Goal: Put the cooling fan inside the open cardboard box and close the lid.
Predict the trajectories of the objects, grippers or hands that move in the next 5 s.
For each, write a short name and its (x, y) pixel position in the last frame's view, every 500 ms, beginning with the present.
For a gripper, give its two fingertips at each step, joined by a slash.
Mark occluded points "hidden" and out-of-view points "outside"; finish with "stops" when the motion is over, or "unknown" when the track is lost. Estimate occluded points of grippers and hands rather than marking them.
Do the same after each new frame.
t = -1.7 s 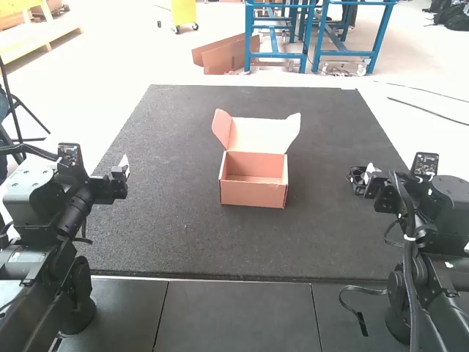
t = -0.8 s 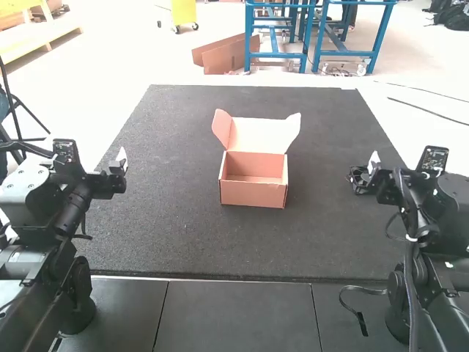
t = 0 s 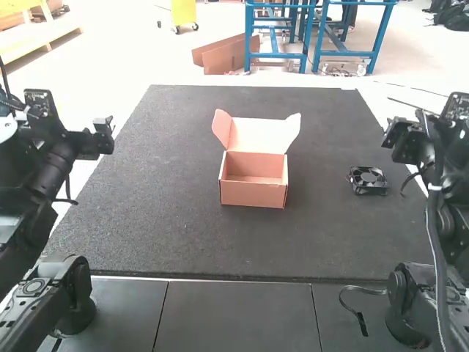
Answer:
robot's left gripper: (61, 111)/(108, 111) (68, 99)/(113, 99) (74, 122)/(118, 122) (87, 120)/(129, 122) (93, 123)/(134, 125) (93, 120)/(134, 123) (93, 121)/(134, 123) (93, 121)/(134, 123) (92, 122)/(134, 124) stops
robot's right gripper: (391, 118)/(437, 122) (386, 112)/(428, 121) (384, 127)/(425, 130) (389, 155)/(426, 153) (381, 166)/(414, 165) (383, 168)/(415, 167) (381, 177)/(413, 177) (383, 177)/(416, 178) (380, 179)/(412, 181) (383, 183)/(409, 186) (391, 184)/(391, 184)

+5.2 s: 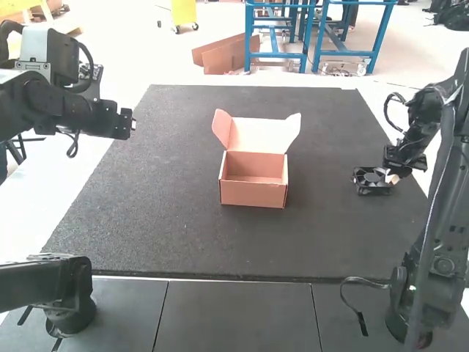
black cooling fan: (372, 181) (369, 137) (316, 126) (267, 141) (258, 150) (252, 160) (253, 172) (254, 180) stops
robot's left gripper: (89, 123)/(131, 126) (99, 129)/(139, 133) (108, 137)/(147, 142) (109, 134)/(148, 140) (108, 135)/(147, 140) (108, 135)/(147, 141) (107, 131)/(146, 137) (110, 119)/(150, 125) (137, 107)/(173, 111) (159, 109)/(192, 113) (165, 112)/(196, 115)
robot's right gripper: (388, 181)/(388, 181) (390, 139)/(390, 139) (335, 128)/(335, 128) (284, 146)/(284, 146) (271, 156)/(271, 156) (268, 161)/(268, 161) (261, 164)/(274, 169) (259, 120)/(289, 126) (304, 119)/(336, 121) (286, 103)/(315, 108) (279, 103)/(306, 108)

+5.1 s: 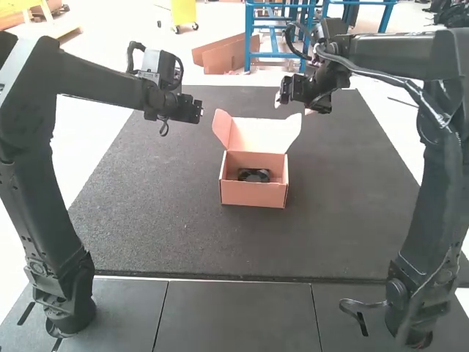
robot's left gripper: (167, 109)/(197, 112) (182, 115)/(211, 117) (186, 116)/(215, 118) (188, 115)/(217, 117) (188, 114)/(217, 116) (188, 114)/(217, 116) (193, 111)/(222, 113) (200, 118)/(229, 121) (199, 126)/(227, 130) (199, 118)/(229, 123) (199, 123)/(229, 128)
robot's right gripper: (278, 105)/(305, 110) (289, 106)/(315, 112) (293, 111)/(314, 116) (293, 114)/(308, 118) (293, 118)/(300, 120) (293, 119)/(293, 119) (285, 118)/(285, 118) (288, 121)/(288, 121) (285, 127)/(285, 127) (282, 132)/(282, 132) (284, 139)/(284, 139)

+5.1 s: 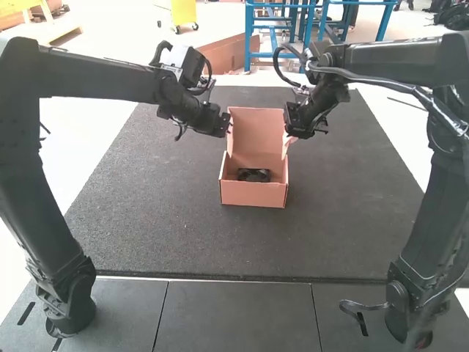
cardboard box with lid: (254, 158) (254, 160) (254, 162) (256, 165) (256, 166) (256, 166) (256, 167) (256, 172) (256, 178) stops
robot's left gripper: (199, 125)/(229, 130) (195, 132)/(225, 138) (192, 140)/(223, 146) (185, 142)/(216, 148) (178, 130)/(210, 135) (193, 103)/(225, 107) (231, 101)/(262, 108) (225, 126)/(255, 136) (227, 148)/(255, 160) (233, 160)/(260, 174) (221, 105)/(252, 115)
robot's right gripper: (285, 141)/(285, 141) (283, 153)/(283, 153) (287, 166)/(287, 166) (290, 172)/(290, 172) (275, 168)/(304, 168) (298, 129)/(330, 126) (349, 124)/(387, 123) (339, 130)/(374, 134) (338, 128)/(371, 136) (336, 130)/(368, 138) (336, 111)/(367, 120)

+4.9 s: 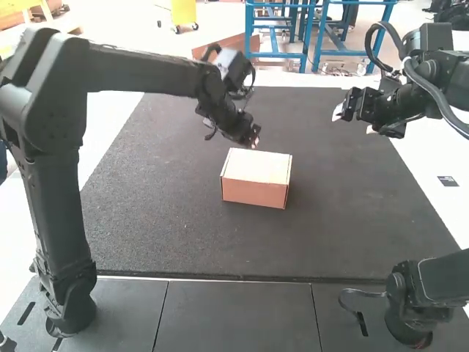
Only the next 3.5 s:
robot's left gripper: (224, 130)/(253, 142) (205, 51)/(241, 56) (165, 57)/(202, 60) (138, 92)/(176, 97) (138, 123)/(174, 131) (142, 143)/(176, 154) (130, 159)/(166, 172) (103, 159)/(143, 167)
robot's right gripper: (336, 118)/(367, 128) (342, 74)/(375, 80) (359, 83)/(397, 87) (362, 115)/(402, 117) (365, 129)/(407, 128) (361, 149)/(402, 146) (357, 162)/(399, 157) (357, 167)/(398, 162)

